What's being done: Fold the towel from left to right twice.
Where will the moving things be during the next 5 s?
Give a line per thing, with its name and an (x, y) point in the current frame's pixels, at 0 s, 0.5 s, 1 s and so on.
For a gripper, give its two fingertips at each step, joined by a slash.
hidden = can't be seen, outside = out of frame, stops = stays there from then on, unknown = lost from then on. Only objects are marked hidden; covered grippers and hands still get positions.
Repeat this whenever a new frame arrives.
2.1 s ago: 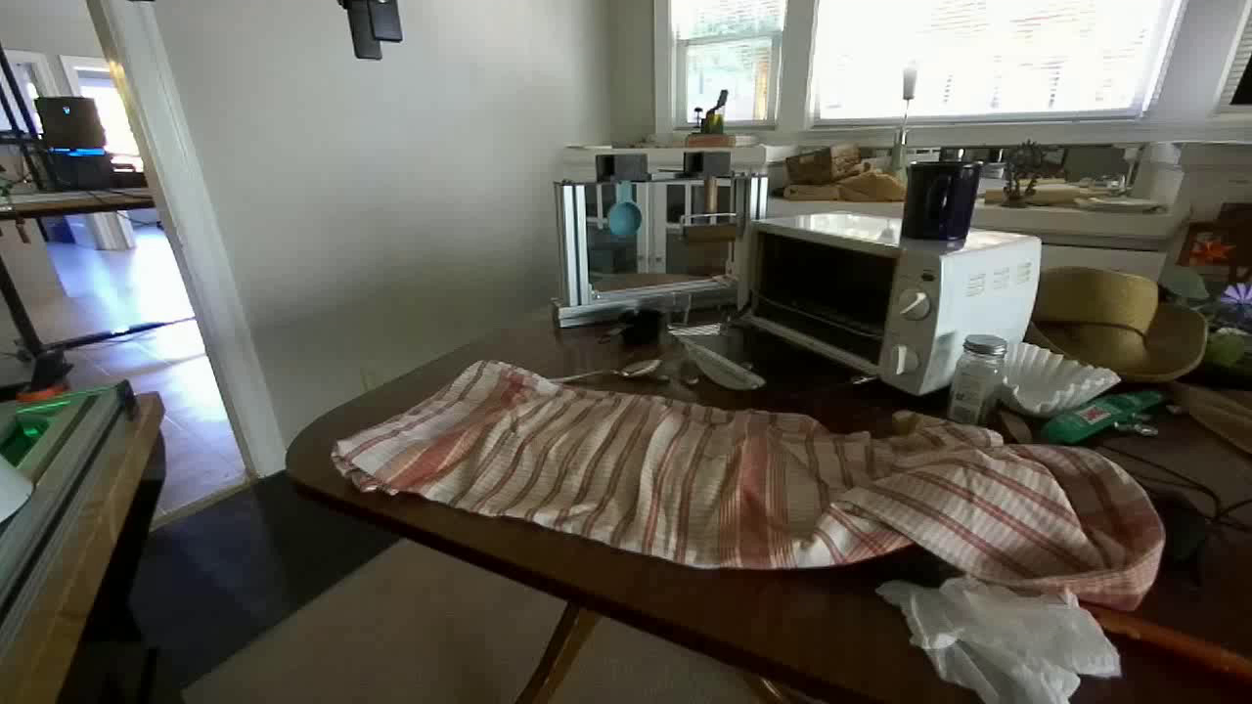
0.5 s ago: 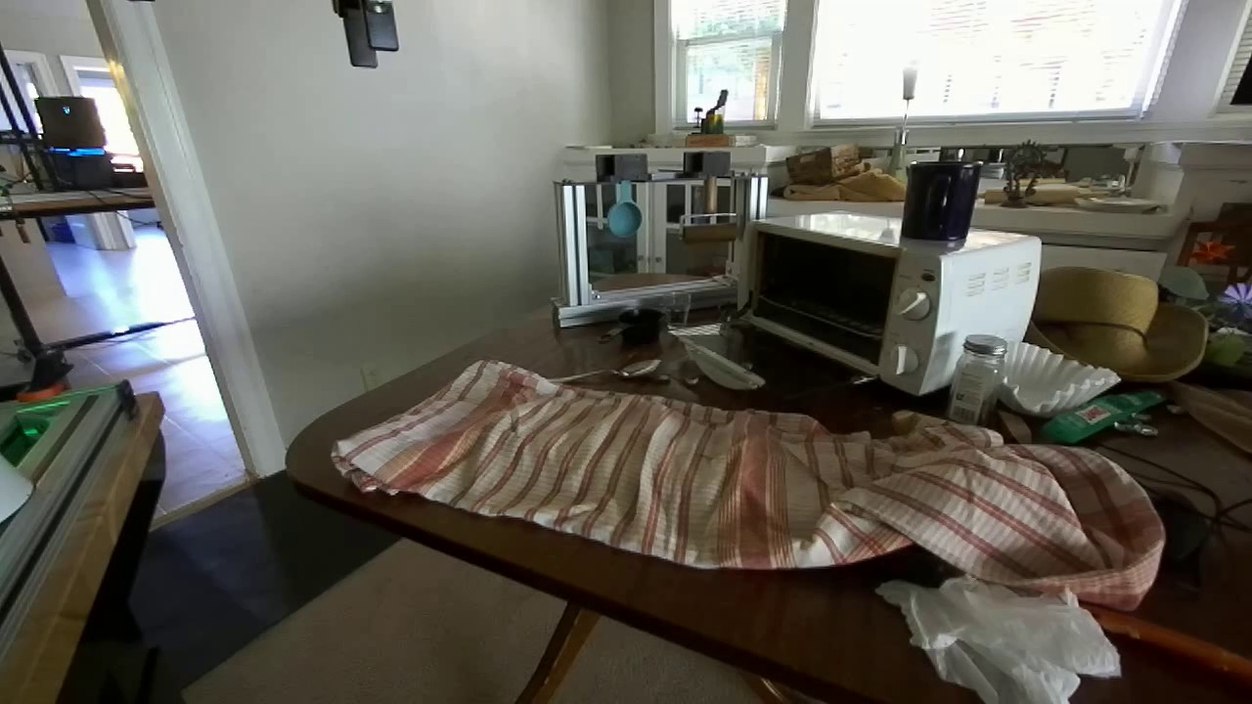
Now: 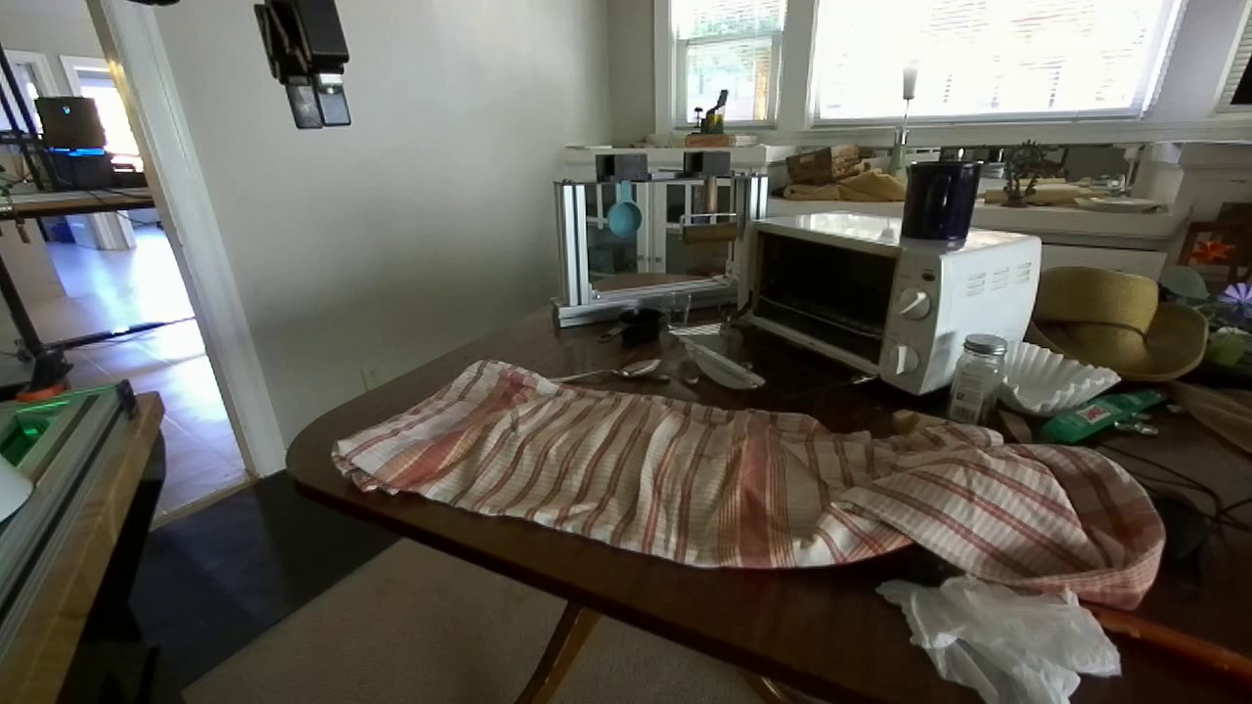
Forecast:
gripper: (340, 125)/(313, 130) (356, 99)/(318, 106) (356, 110)/(318, 117) (388, 161)/(347, 164) (427, 193)/(383, 193) (434, 244)/(388, 242) (435, 258)/(389, 255) (438, 320)/(390, 320) (426, 365)/(377, 371) (405, 405)/(355, 412) (407, 418)/(358, 426)

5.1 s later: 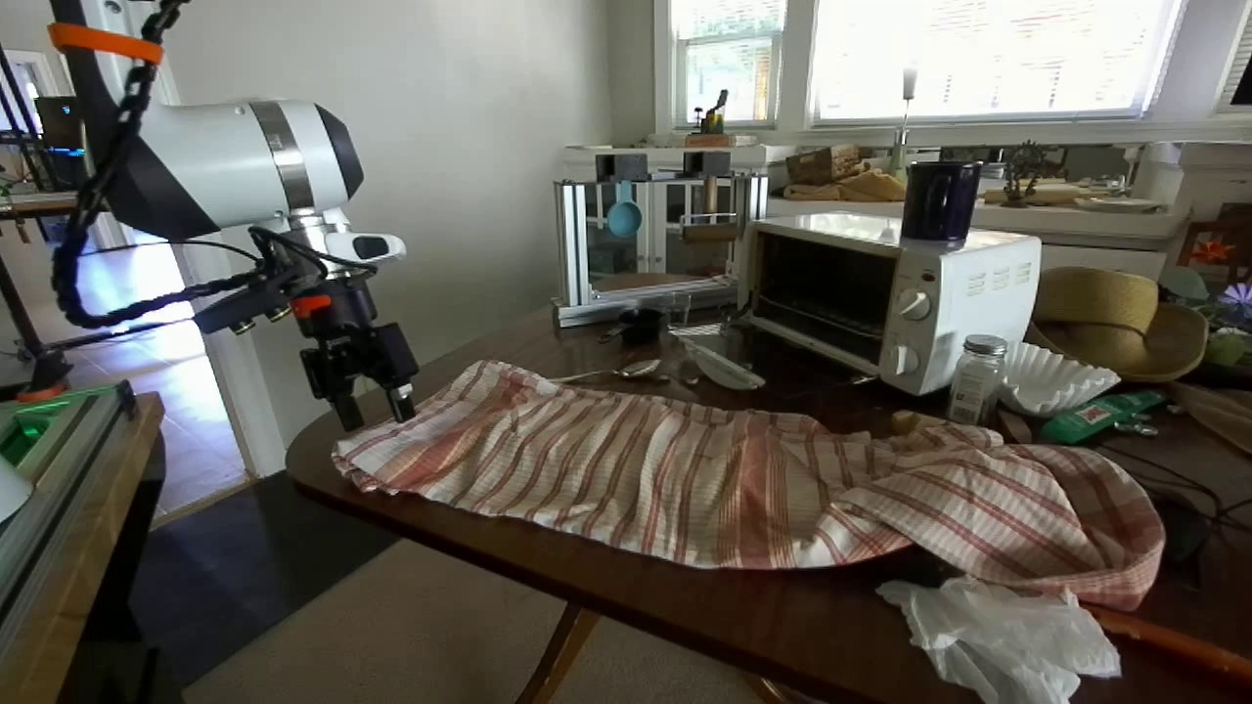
red and white striped towel: (747, 479) (748, 479) (749, 479) (754, 475) (758, 470) (748, 449) (708, 409) (695, 394) (728, 414) (757, 421) (789, 427)
gripper: (408, 419)/(359, 427) (413, 432)/(378, 438) (415, 442)/(406, 444) (418, 435)/(412, 434) (416, 393)/(410, 392) (447, 312)/(440, 312) (450, 199)/(443, 198) (499, 195)/(492, 195) (584, 293)/(578, 291) (704, 300)/(698, 299) (806, 330)/(798, 329)

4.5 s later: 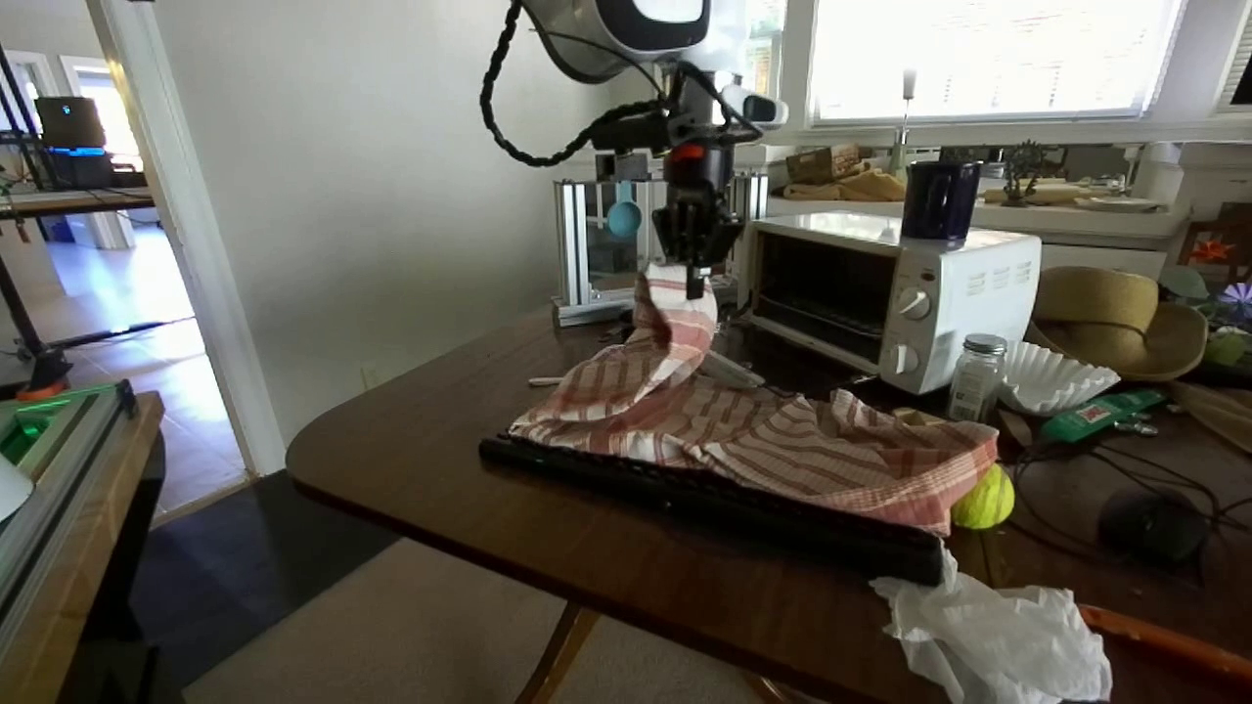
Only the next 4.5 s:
red and white striped towel: (755, 420) (787, 427) (805, 434) (805, 440) (810, 440) (824, 442) (837, 444) (846, 445) stops
gripper: (697, 300)/(691, 298) (801, 327)/(793, 326) (873, 366)/(862, 365) (901, 413)/(891, 412) (903, 409)/(893, 407) (942, 437)/(931, 435) (1032, 436)/(987, 431) (1127, 349)/(1027, 357) (1151, 205)/(1021, 246) (1084, 62)/(943, 128)

